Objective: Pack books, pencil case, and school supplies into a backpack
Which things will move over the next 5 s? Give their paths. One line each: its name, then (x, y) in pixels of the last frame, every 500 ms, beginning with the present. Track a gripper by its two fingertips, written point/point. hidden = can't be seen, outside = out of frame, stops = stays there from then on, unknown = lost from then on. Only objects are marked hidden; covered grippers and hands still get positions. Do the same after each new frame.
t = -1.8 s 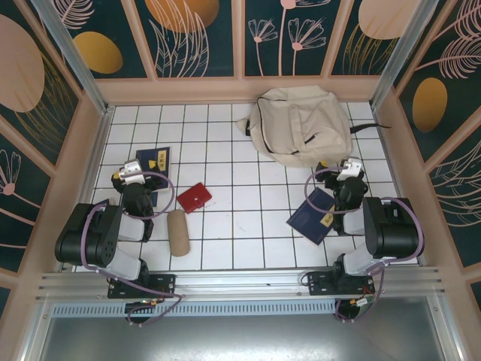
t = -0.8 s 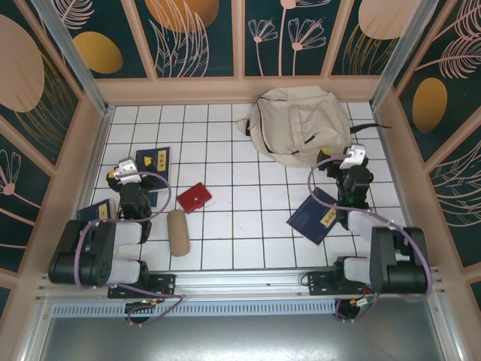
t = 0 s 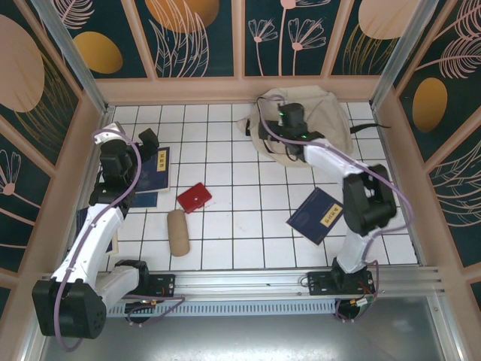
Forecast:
beige backpack: (298, 126) (298, 126) (293, 128) (266, 144) (247, 171) (248, 167) (250, 163) stops
robot's left gripper: (112, 145)/(138, 131) (116, 152)/(142, 139) (125, 152)/(151, 141) (130, 151)/(156, 140) (141, 152)/(165, 141) (169, 158)/(189, 151) (184, 156)/(198, 152) (220, 167)/(228, 166) (230, 190)/(236, 190) (228, 183)/(236, 182) (240, 170)/(249, 169)
robot's right gripper: (267, 127)/(291, 126) (255, 122)/(268, 121) (258, 128)/(259, 128) (233, 135)/(234, 135) (248, 165)/(266, 158) (290, 174)/(302, 180) (292, 161)/(299, 164) (287, 144)/(295, 147) (264, 196)/(270, 198) (285, 166)/(295, 170) (289, 172)/(294, 174)

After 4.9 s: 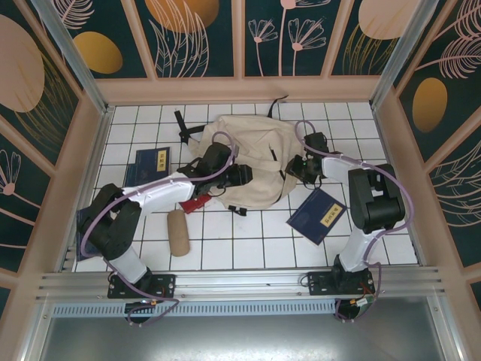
beige backpack: (250, 160) (241, 165) (239, 166) (240, 167) (240, 167) (240, 167) (240, 167) (240, 165) (240, 164) (241, 162) (243, 161)
red wallet: (194, 198) (185, 201) stops
robot's left gripper: (237, 171)/(247, 170) (253, 174)/(262, 173) (261, 180)/(267, 179) (264, 181)/(269, 180) (269, 182)/(272, 182) (264, 182)/(270, 182) (267, 182)/(272, 181) (268, 180)/(268, 180) (257, 175)/(257, 175) (241, 176)/(241, 176) (224, 178)/(224, 178)
robot's right gripper: (289, 172)/(296, 175) (280, 187)/(280, 187) (280, 190)/(280, 190) (280, 189)/(281, 189) (281, 189)/(281, 189) (281, 189)/(281, 189) (280, 189)/(280, 189) (281, 188)/(281, 188) (282, 187)/(282, 187) (284, 184)/(284, 184) (293, 178)/(293, 178)

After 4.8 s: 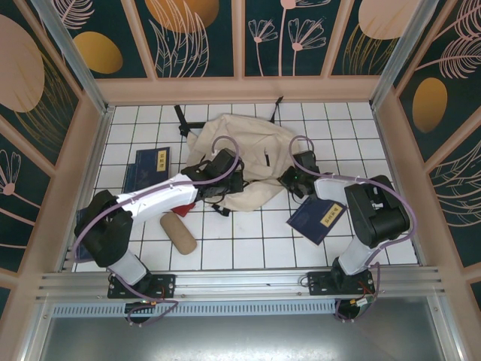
robot's left gripper: (233, 176)/(233, 176) (230, 176)/(238, 175) (240, 176)/(256, 175) (237, 184)/(245, 184) (234, 184)/(234, 184) (225, 185)/(225, 185) (214, 183)/(214, 183) (222, 178)/(222, 178) (228, 180)/(228, 180) (228, 180)/(229, 180) (217, 178)/(217, 178)
robot's right gripper: (285, 182)/(285, 182) (287, 177)/(287, 177) (275, 178)/(275, 178) (273, 178)/(273, 178) (275, 176)/(275, 176) (279, 175)/(279, 175) (287, 172)/(287, 172) (291, 157)/(299, 163) (265, 187)/(272, 194) (265, 188)/(268, 191) (280, 188)/(280, 188)

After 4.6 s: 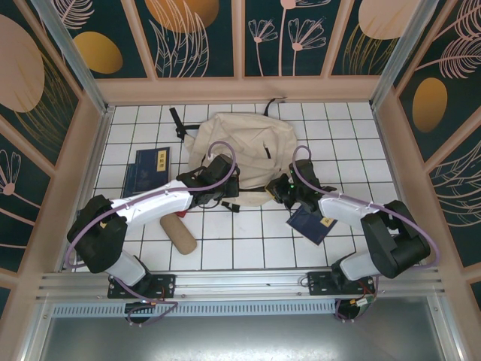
beige backpack: (243, 157) (247, 156) (251, 154) (253, 153) stops
robot's left gripper: (228, 180)/(228, 180) (209, 175)/(209, 175) (208, 166)/(208, 166) (220, 164)/(220, 164) (217, 164)/(217, 164) (216, 166)/(216, 166) (211, 164)/(212, 164) (212, 158)/(212, 158) (191, 154)/(211, 150) (185, 149)/(210, 145) (242, 155)/(261, 157)
robot's right gripper: (267, 189)/(268, 190) (288, 186)/(289, 186) (298, 161)/(304, 165) (268, 168)/(278, 172) (246, 180)/(257, 173) (242, 184)/(248, 178) (245, 181)/(246, 180) (248, 183)/(249, 183) (259, 162)/(273, 159) (329, 194)/(342, 205) (327, 212)/(333, 218)

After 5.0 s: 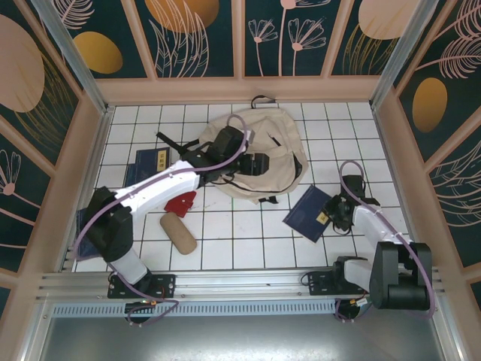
beige backpack: (256, 154) (253, 153) (250, 152) (248, 151) stops
navy book with yellow label: (311, 214) (307, 210) (304, 205) (302, 203) (306, 202) (309, 204) (303, 206) (300, 205) (298, 202) (307, 193) (290, 164)
robot's left gripper: (241, 155)/(260, 157) (278, 184)/(290, 187) (278, 194)/(290, 196) (281, 195)/(293, 197) (283, 197)/(294, 198) (297, 192)/(307, 194) (284, 187)/(295, 187) (280, 196)/(290, 196) (279, 195)/(286, 195) (278, 192)/(289, 192) (257, 152)/(274, 149)
robot's right gripper: (327, 212)/(333, 218) (320, 193)/(328, 199) (314, 201)/(322, 207) (312, 201)/(320, 207) (313, 198)/(320, 204) (308, 199)/(314, 205) (318, 199)/(326, 206) (315, 204)/(321, 208) (308, 200)/(314, 204) (312, 191)/(313, 192) (299, 162)/(300, 163)

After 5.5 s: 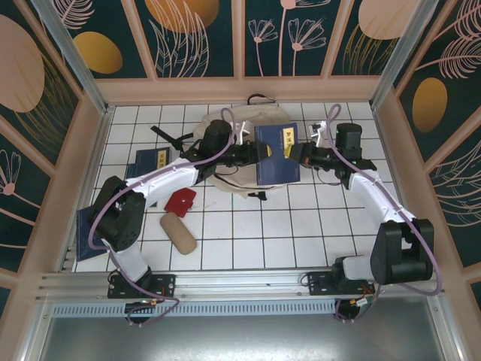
navy book with yellow label: (277, 154) (272, 141) (268, 123) (269, 120) (287, 130) (306, 139) (324, 149) (314, 155) (303, 162) (293, 168) (267, 153)
robot's left gripper: (262, 149)/(268, 147) (257, 134)/(258, 134) (252, 118)/(253, 117) (252, 114)/(252, 113) (250, 117)/(251, 116) (238, 140)/(252, 132) (254, 160)/(272, 165) (256, 167)/(260, 169) (258, 145)/(258, 145) (261, 122)/(261, 122) (262, 121)/(262, 121)
robot's right gripper: (285, 152)/(286, 153) (293, 145)/(303, 152) (283, 146)/(284, 160) (275, 131)/(271, 144) (278, 133)/(276, 138) (302, 138)/(303, 139) (326, 160)/(327, 161) (325, 164)/(326, 165) (324, 169)/(325, 170) (301, 179)/(302, 180) (275, 168)/(276, 169)

